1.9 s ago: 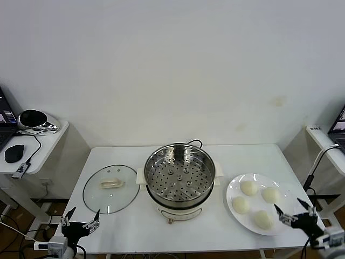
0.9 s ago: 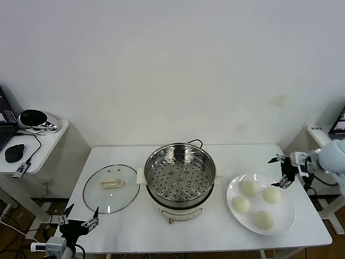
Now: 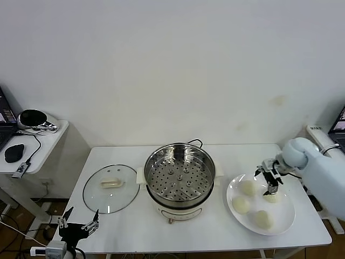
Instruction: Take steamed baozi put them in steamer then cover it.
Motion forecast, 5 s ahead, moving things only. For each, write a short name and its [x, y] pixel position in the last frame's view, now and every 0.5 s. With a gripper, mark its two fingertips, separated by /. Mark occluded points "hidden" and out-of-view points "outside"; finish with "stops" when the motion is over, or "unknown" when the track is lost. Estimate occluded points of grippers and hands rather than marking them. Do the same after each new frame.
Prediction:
white baozi: [249, 188] [249, 188] [249, 187] [249, 186] [247, 165] [218, 150] [189, 141] [184, 148] [179, 155] [175, 161] [175, 162]
left gripper: [73, 206]/[98, 209] [73, 208]/[98, 211] [74, 209]/[99, 211] [75, 208]/[100, 211] [74, 205]/[99, 208] [65, 209]/[96, 208] [56, 214]/[93, 209] [60, 213]/[93, 210] [64, 211]/[93, 211] [67, 210]/[93, 211] [69, 208]/[95, 210]
right gripper: [263, 195]/[254, 176] [256, 196]/[248, 178] [253, 195]/[246, 179] [252, 192]/[248, 179] [249, 171]/[245, 158] [222, 154]/[215, 144] [195, 143]/[184, 135] [191, 148]/[177, 142] [188, 154]/[171, 148] [185, 159]/[166, 152] [194, 155]/[175, 141]

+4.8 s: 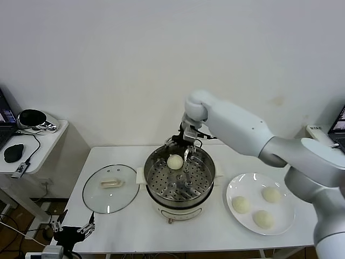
white baozi: [240, 205] [240, 205] [240, 205] [240, 205] [240, 205] [240, 205] [240, 205] [239, 205] [247, 194] [238, 158] [198, 154]
left gripper: [67, 209]/[94, 211] [71, 207]/[96, 209] [74, 207]/[99, 210] [75, 210]/[100, 213] [75, 214]/[100, 216] [75, 216]/[100, 218] [77, 216]/[101, 219] [77, 217]/[101, 219] [79, 213]/[103, 216] [74, 205]/[99, 208] [72, 204]/[97, 206]
right gripper: [185, 160]/[164, 148] [208, 146]/[190, 132] [242, 163]/[232, 143] [250, 187]/[243, 166] [248, 203]/[241, 183] [246, 212]/[239, 192] [244, 214]/[238, 195] [243, 212]/[239, 196] [251, 200]/[246, 186] [241, 165]/[237, 149] [202, 160]/[198, 146]

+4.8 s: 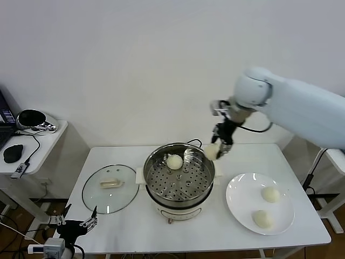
white baozi: [212, 152] [176, 158] [158, 170] [157, 175] stops
left gripper: [71, 203]/[96, 206] [73, 204]/[99, 206] [73, 205]/[99, 207] [74, 206]/[100, 208] [74, 206]/[100, 208] [74, 207]/[100, 210] [75, 210]/[100, 212] [75, 213]/[100, 215] [77, 215]/[102, 217] stops
right gripper: [217, 158]/[212, 143] [181, 163]/[176, 149] [163, 175]/[159, 161] [162, 180]/[157, 166] [175, 173]/[168, 155] [218, 165]/[208, 145] [258, 188]/[249, 166] [268, 210]/[258, 188] [270, 220]/[260, 199] [269, 225]/[260, 205] [267, 229]/[258, 209]

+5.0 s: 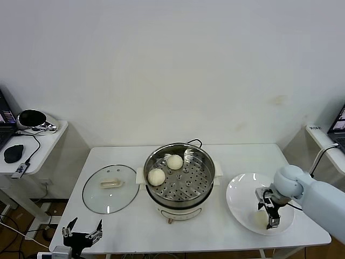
white baozi: [263, 219] [261, 210] [245, 181] [206, 158] [182, 164] [178, 176] [178, 188] stops
left gripper: [77, 217]/[101, 219] [78, 216]/[102, 218] [77, 214]/[101, 216] [75, 212]/[99, 213] stops
right gripper: [267, 229]/[258, 209] [263, 217]/[259, 202] [248, 188]/[244, 174] [211, 163]/[203, 151] [190, 164]/[176, 158] [186, 173]/[171, 174] [187, 183]/[171, 186] [189, 184]/[167, 185] [208, 172]/[185, 163] [236, 167]/[220, 150] [266, 180]/[258, 160]

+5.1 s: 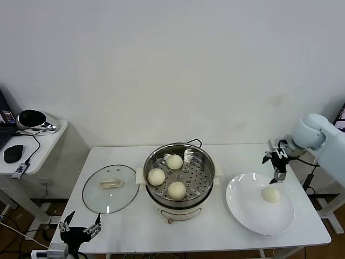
white baozi: [271, 195] [271, 195] [271, 195] [270, 194] [270, 193] [267, 188] [249, 171] [219, 158] [201, 161] [194, 166] [195, 170]
left gripper: [75, 210]/[100, 213] [74, 214]/[99, 215] [74, 215]/[99, 217] [74, 215]/[99, 217] [75, 216]/[99, 217] [75, 215]/[100, 216] [74, 211]/[98, 213] [72, 205]/[97, 207] [69, 203]/[95, 204] stops
right gripper: [270, 183]/[262, 163] [272, 195]/[265, 175] [273, 201]/[265, 182] [272, 200]/[265, 183] [272, 199]/[266, 183] [269, 194]/[264, 180] [251, 177]/[246, 163] [223, 166]/[216, 151] [205, 168]/[199, 153] [197, 173]/[192, 158] [198, 176]/[192, 160]

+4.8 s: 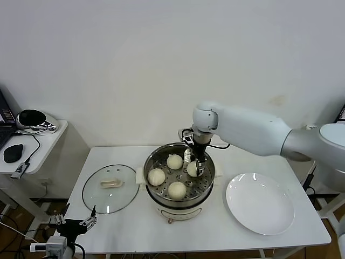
left gripper: [70, 203]/[95, 205] [70, 204]/[95, 206] [70, 202]/[96, 205] [72, 201]/[97, 201] [65, 206]/[97, 199] [67, 198]/[96, 197] [81, 183]/[99, 192] [92, 174]/[102, 187] [96, 173]/[104, 186] [101, 173]/[106, 186] [102, 170]/[106, 184]
right gripper: [198, 175]/[192, 160] [199, 178]/[192, 160] [202, 168]/[194, 149] [213, 149]/[214, 127] [222, 137]/[236, 119] [241, 155]/[261, 149] [256, 175]/[277, 175] [261, 181]/[282, 183] [261, 183]/[283, 186] [262, 185]/[283, 188] [262, 186]/[283, 190]

